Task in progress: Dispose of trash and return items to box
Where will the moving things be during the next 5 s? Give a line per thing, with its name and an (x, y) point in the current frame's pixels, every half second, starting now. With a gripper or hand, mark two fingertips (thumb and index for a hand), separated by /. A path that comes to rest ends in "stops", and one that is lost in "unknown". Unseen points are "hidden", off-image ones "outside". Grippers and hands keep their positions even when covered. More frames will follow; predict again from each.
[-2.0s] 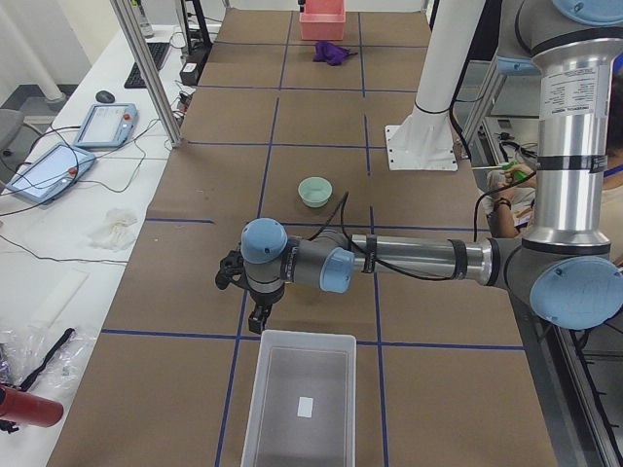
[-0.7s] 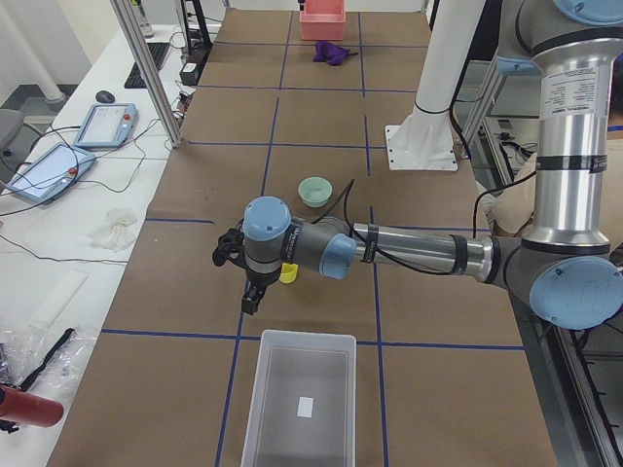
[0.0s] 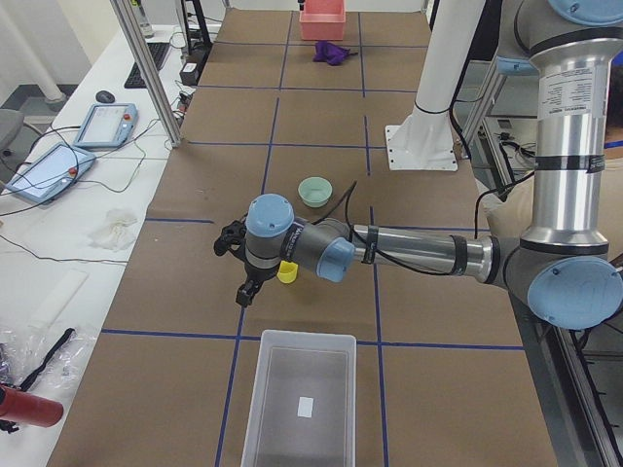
yellow cup: (287, 271) (287, 271) (287, 271) (287, 269) (287, 264) (287, 259) (268, 255) (264, 284) (272, 331) (283, 348) (294, 365)
left gripper: (241, 306)/(245, 296) (253, 300)/(257, 289) (265, 295)/(268, 283) (272, 288)/(275, 276) (273, 279)/(276, 271) (274, 271)/(276, 265) (255, 268)/(257, 263) (247, 300)/(249, 296) (250, 353)/(252, 348) (264, 372)/(266, 367) (278, 390)/(280, 385)
right gripper: (302, 11)/(302, 8) (302, 10)/(302, 7) (302, 10)/(302, 7) (302, 10)/(302, 7) (302, 10)/(302, 7) (302, 11)/(302, 8) (300, 19)/(300, 16) (300, 24)/(300, 21) stops

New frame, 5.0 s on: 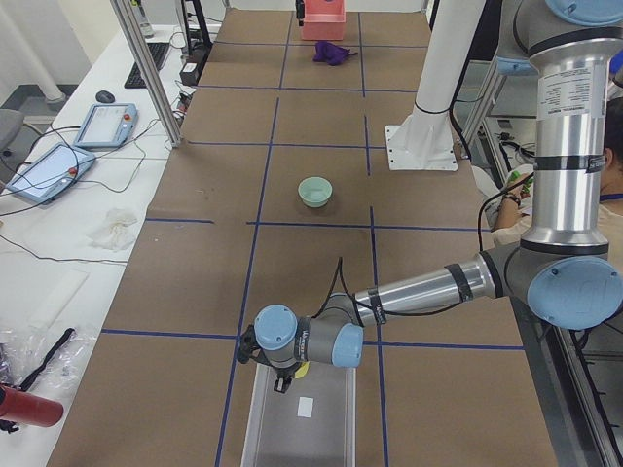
light green bowl: (314, 192) hidden hidden hidden (314, 192) (314, 192) (314, 192) (314, 192) (308, 189) (299, 185) (283, 191)
purple cloth: (333, 54) (333, 54) (333, 54) (333, 54) (333, 54) (327, 51) (318, 39) (312, 21) (314, 13) (319, 9) (324, 7)
left gripper: (279, 391)/(281, 386) (270, 342)/(271, 337) (260, 294)/(261, 287) (256, 249)/(257, 242) (276, 218)/(277, 211) (298, 206)/(298, 199) (313, 203)/(313, 196) (313, 207)/(313, 201) (308, 204)/(308, 199) (300, 199)/(300, 194) (282, 204)/(283, 199)
right gripper: (301, 26)/(301, 23) (308, 31)/(308, 28) (316, 35)/(316, 32) (323, 40)/(323, 36) (326, 46)/(326, 43) (324, 39)/(324, 37) (319, 24)/(319, 22) outside outside outside outside
hand on the left: (521, 181)/(514, 175) outside outside outside (531, 183)/(526, 176) stops

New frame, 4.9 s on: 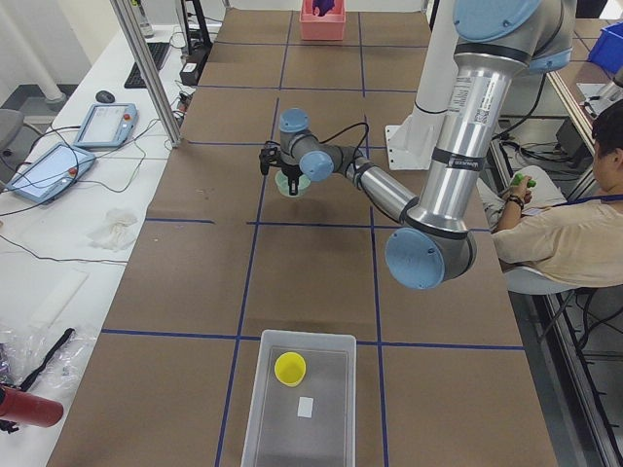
light green bowl: (292, 182) (249, 224) (244, 310) (272, 373) (308, 426) (316, 436) stops
left gripper: (294, 195)/(294, 191) (239, 237)/(240, 232) (214, 333)/(217, 328) outside outside outside outside outside outside (244, 266)/(246, 258) (249, 272)/(251, 264)

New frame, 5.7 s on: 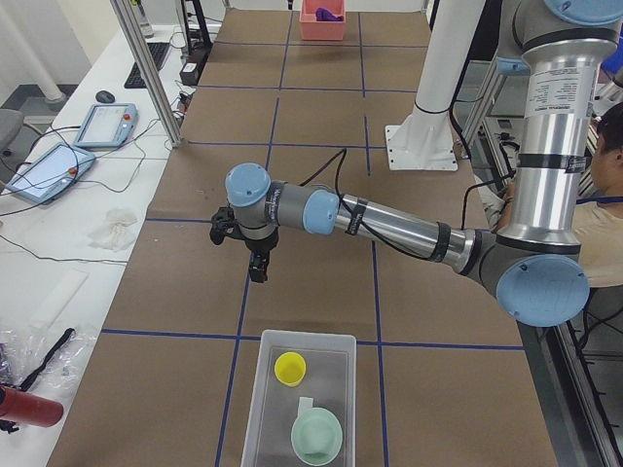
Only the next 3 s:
left gripper: (257, 282)/(259, 273) (252, 276)/(254, 267) (248, 270)/(249, 261) (243, 263)/(245, 255) (242, 265)/(244, 257) stops

